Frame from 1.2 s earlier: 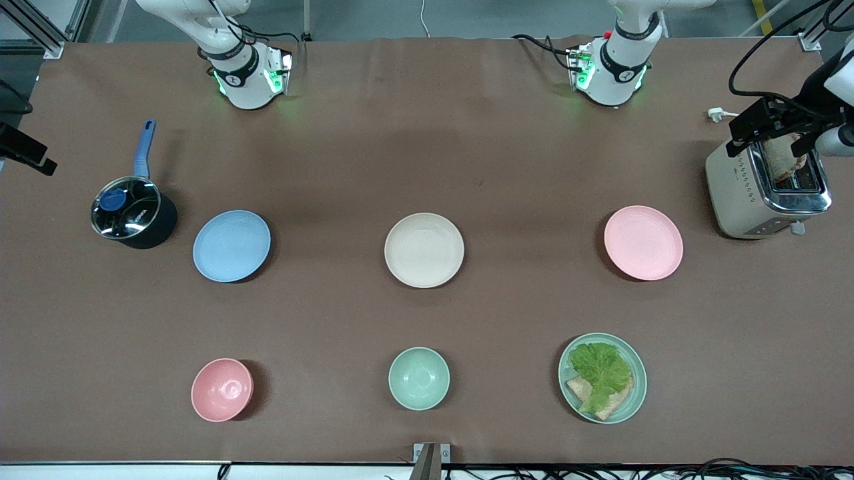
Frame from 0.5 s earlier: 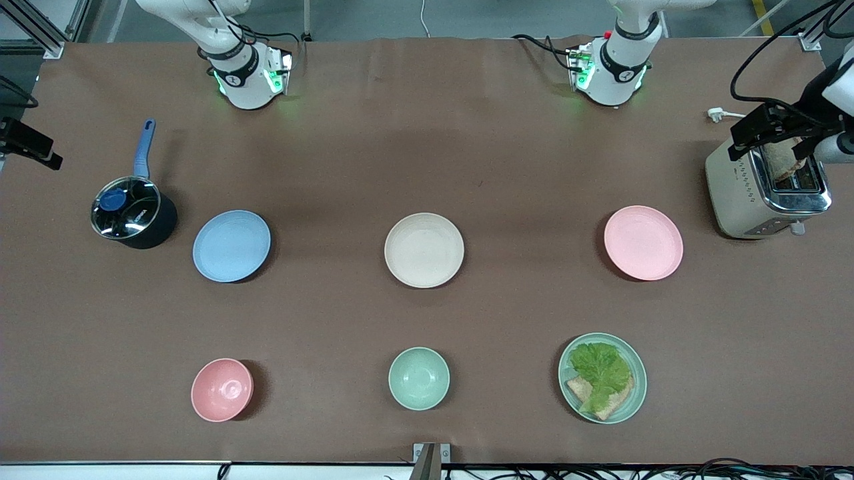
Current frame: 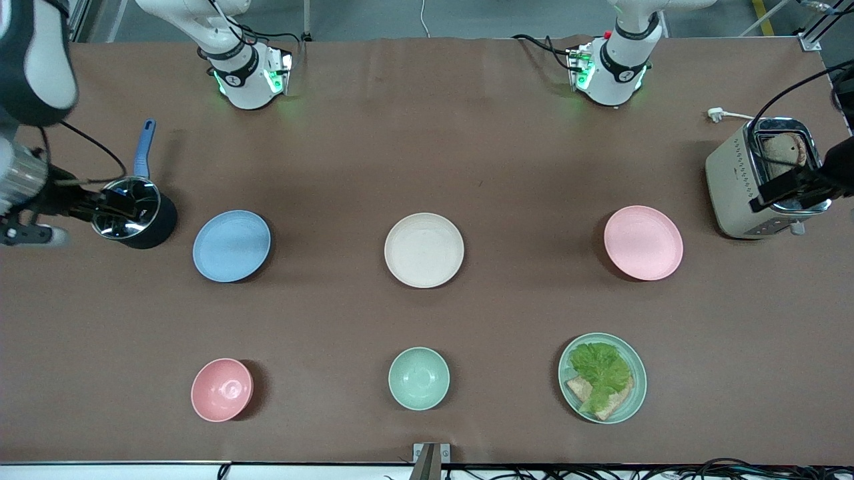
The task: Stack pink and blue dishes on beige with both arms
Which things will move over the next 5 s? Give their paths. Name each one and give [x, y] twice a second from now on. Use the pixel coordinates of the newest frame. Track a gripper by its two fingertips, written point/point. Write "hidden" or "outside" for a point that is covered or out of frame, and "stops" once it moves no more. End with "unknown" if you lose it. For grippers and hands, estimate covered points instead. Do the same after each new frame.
blue plate: [232, 245] [232, 245] [232, 245] [229, 247] [224, 250] [219, 253] [242, 255] [279, 254] [304, 252] [350, 244] [395, 236]
pink plate: [643, 243] [643, 243] [643, 243] [632, 239] [614, 233] [596, 227] [535, 231] [457, 243] [428, 251] stops
robot's left gripper: [754, 207]/[800, 204] [685, 245]/[723, 244] [669, 258]/[699, 261] [664, 254]/[684, 259] [667, 251]/[670, 252] [660, 242]/[662, 243] [556, 238]/[558, 239] [487, 246]/[489, 246] [460, 251]/[464, 252] [454, 262]/[475, 266] [499, 258]/[532, 265]
robot's right gripper: [90, 216]/[134, 216] [162, 246]/[195, 243] [184, 254]/[209, 248] [196, 251]/[212, 248] [203, 250]/[206, 250] [191, 251]/[192, 251] [183, 253]/[185, 254] [241, 245]/[243, 246] [263, 243]/[265, 244] [288, 238]/[290, 238] [356, 228]/[358, 228]

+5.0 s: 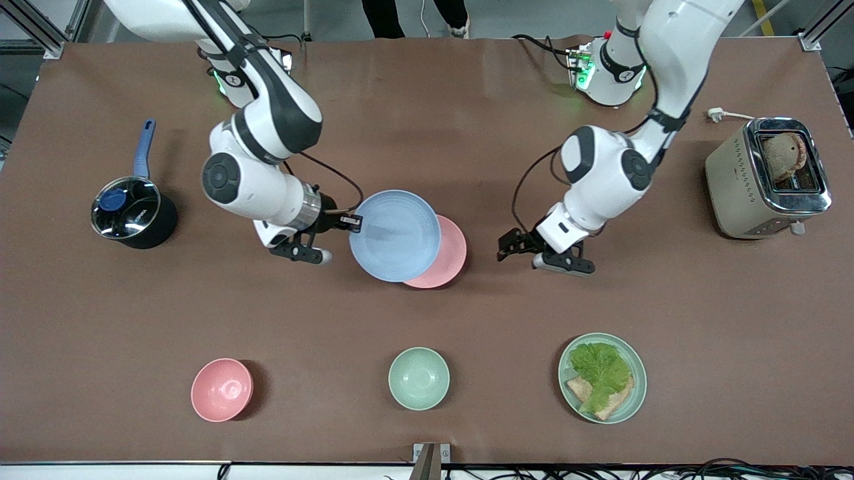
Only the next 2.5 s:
blue plate: [395, 236] [412, 242] [425, 247] stops
robot's left gripper: [499, 258]/[532, 265] [594, 252]/[634, 260] [686, 224]/[736, 228] [746, 174]/[803, 174] [783, 158]/[850, 157] [777, 152]/[843, 151]
robot's right gripper: [356, 228]/[358, 228] [386, 240]/[388, 240] [390, 238]/[392, 238] [382, 237]/[395, 238] [319, 239]/[355, 241] [150, 236]/[196, 244]

